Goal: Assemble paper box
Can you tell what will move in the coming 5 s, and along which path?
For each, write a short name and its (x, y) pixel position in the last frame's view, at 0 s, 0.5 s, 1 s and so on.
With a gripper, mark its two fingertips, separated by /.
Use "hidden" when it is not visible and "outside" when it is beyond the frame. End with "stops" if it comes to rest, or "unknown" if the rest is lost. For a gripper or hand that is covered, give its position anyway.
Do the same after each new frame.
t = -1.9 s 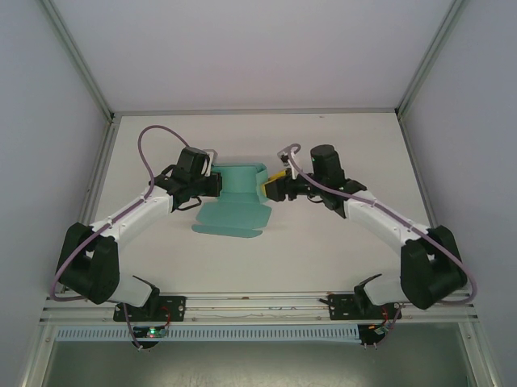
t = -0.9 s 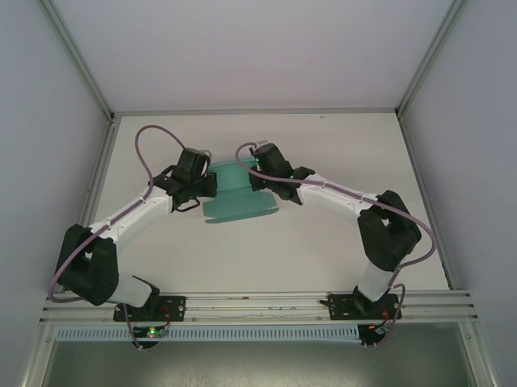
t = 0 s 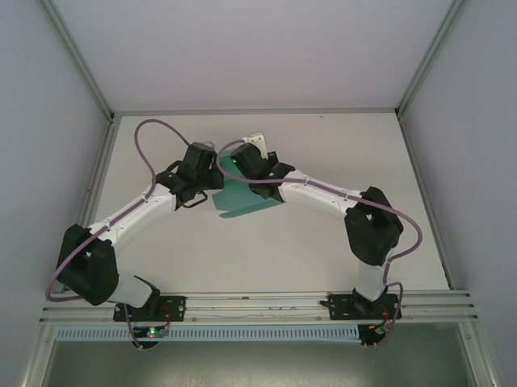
teal paper box: (246, 183) (247, 183) (242, 184) (240, 184) (240, 183) (241, 183) (246, 180) (246, 178) (242, 178) (243, 194) (244, 210)
robot's left gripper: (215, 171)/(217, 171) (217, 175)/(218, 175) (212, 175)/(214, 174) (210, 175)/(212, 175) (210, 177)/(212, 177) (211, 176)/(213, 176) (214, 173)/(216, 173) (219, 169)/(220, 169) (213, 170)/(214, 169) (223, 171)/(224, 172) (241, 197)/(242, 198)
robot's right gripper: (263, 158)/(264, 157) (261, 161)/(272, 159) (254, 163)/(267, 160) (252, 165)/(262, 163) (252, 165)/(262, 164) (250, 162)/(255, 163) (261, 161)/(262, 160) (265, 154)/(266, 154) (247, 159)/(269, 154) (278, 157)/(304, 152) (312, 181)/(339, 182)

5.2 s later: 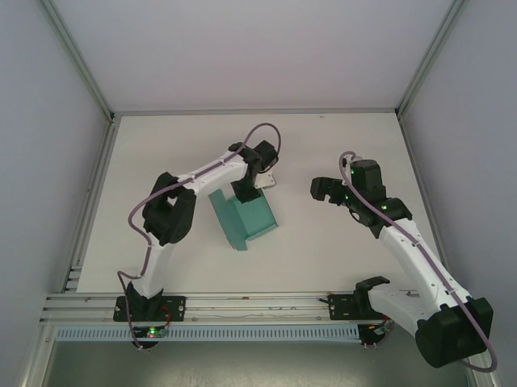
teal paper box: (244, 215) (252, 213) (253, 213) (253, 213) (253, 213) (251, 207) (251, 202) (253, 204) (254, 204) (255, 203) (256, 195)
robot's left gripper: (244, 194)/(245, 195) (247, 193)/(249, 199) (250, 181)/(257, 206) (195, 148)/(224, 159) (151, 200)/(182, 195) (151, 201)/(181, 195) (156, 195)/(186, 188) (194, 188)/(218, 191) (215, 169)/(231, 184) (220, 182)/(227, 190) (227, 186)/(227, 186)
robot's right gripper: (315, 184)/(342, 186) (317, 190)/(344, 193) (313, 194)/(339, 194) (266, 192)/(279, 172) (248, 193)/(250, 178) (246, 194)/(247, 192) (273, 211)/(274, 211) (267, 193)/(296, 188) (274, 183)/(288, 160) (278, 187)/(281, 179) (280, 183)/(280, 183)

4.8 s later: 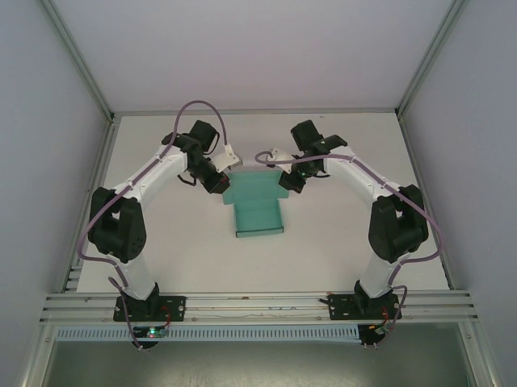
teal paper box: (257, 202) (254, 181) (255, 173) (257, 178) (258, 182) (257, 193) (255, 201) (250, 207) stops
robot's left gripper: (227, 188)/(227, 188) (229, 166)/(229, 166) (237, 156)/(237, 156) (237, 165)/(237, 165) (241, 175)/(242, 175) (235, 188)/(244, 188) (214, 182)/(242, 176) (220, 195)/(240, 184) (224, 203)/(236, 197) (228, 201)/(236, 197) (227, 199)/(229, 198)
robot's right gripper: (280, 184)/(280, 183) (277, 166)/(277, 166) (274, 156)/(275, 156) (274, 164)/(275, 164) (277, 179)/(278, 179) (277, 187)/(278, 187) (277, 194)/(277, 193) (269, 200)/(272, 199) (268, 215)/(281, 210) (275, 216)/(302, 206) (270, 187)/(293, 187)

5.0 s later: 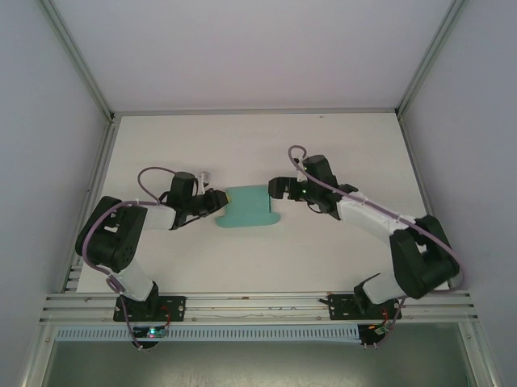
teal paper box: (248, 206) (245, 208) (247, 201) (259, 192) (270, 187) (267, 192) (264, 196) (260, 203) (256, 211) (253, 215) (253, 216)
robot's left gripper: (227, 199)/(230, 198) (224, 200)/(225, 199) (219, 198)/(228, 191) (233, 170)/(254, 191) (251, 188)/(261, 217) (254, 189)/(258, 203) (248, 195)/(252, 207) (240, 214)/(243, 225) (238, 208)/(245, 224) (240, 211)/(245, 223) (240, 212)/(245, 224)
robot's right gripper: (270, 187)/(293, 187) (252, 200)/(269, 206) (249, 192)/(255, 197) (273, 179)/(279, 185) (276, 179)/(281, 188) (277, 183)/(282, 194) (301, 164)/(313, 184) (293, 175)/(309, 166) (275, 190)/(286, 178) (269, 193)/(275, 183) (272, 197)/(278, 183)

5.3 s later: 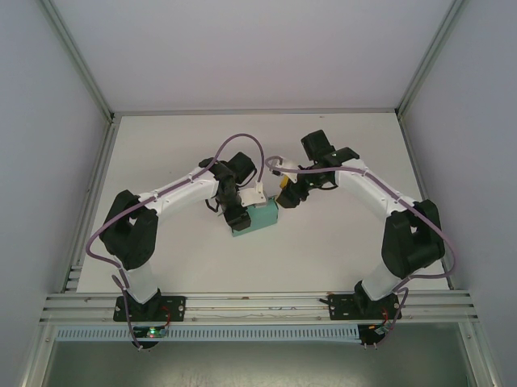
robot's left gripper: (241, 212)/(245, 225) (241, 212)/(246, 224) (242, 210)/(247, 222) (242, 210)/(247, 222) (239, 207)/(249, 224) (218, 199)/(238, 218) (217, 206)/(227, 213) (225, 210)/(226, 210) (225, 210)/(226, 210) (226, 210)/(226, 210) (228, 214)/(228, 214)
robot's right gripper: (275, 201)/(279, 188) (274, 195)/(274, 195) (275, 199)/(275, 199) (274, 201)/(274, 201) (272, 204)/(272, 204) (273, 203)/(273, 203) (272, 204)/(272, 204) (271, 204)/(272, 204) (271, 211)/(271, 211) (271, 213)/(271, 213) (270, 215)/(280, 213)

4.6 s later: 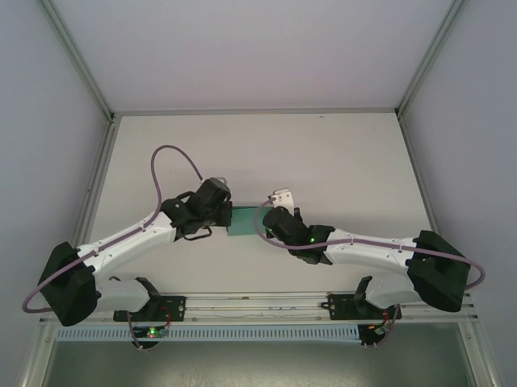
teal paper box: (250, 221) (254, 222) (256, 222) (259, 224) (260, 227) (260, 227) (259, 225) stops
robot's left gripper: (227, 212)/(227, 212) (231, 214)/(231, 214) (234, 215)/(234, 215) (231, 218)/(238, 220) (227, 222)/(250, 234) (217, 218)/(244, 222) (231, 228)/(242, 228) (237, 221)/(237, 221) (228, 220)/(245, 219) (203, 198)/(230, 196) (160, 198)/(188, 187)
robot's right gripper: (272, 212)/(272, 212) (267, 216)/(282, 212) (274, 201)/(292, 199) (277, 211)/(289, 211) (275, 209)/(285, 210) (276, 210)/(285, 211) (277, 210)/(283, 210) (280, 208)/(281, 208) (276, 206)/(284, 206) (264, 201)/(288, 191) (256, 234)/(249, 204)

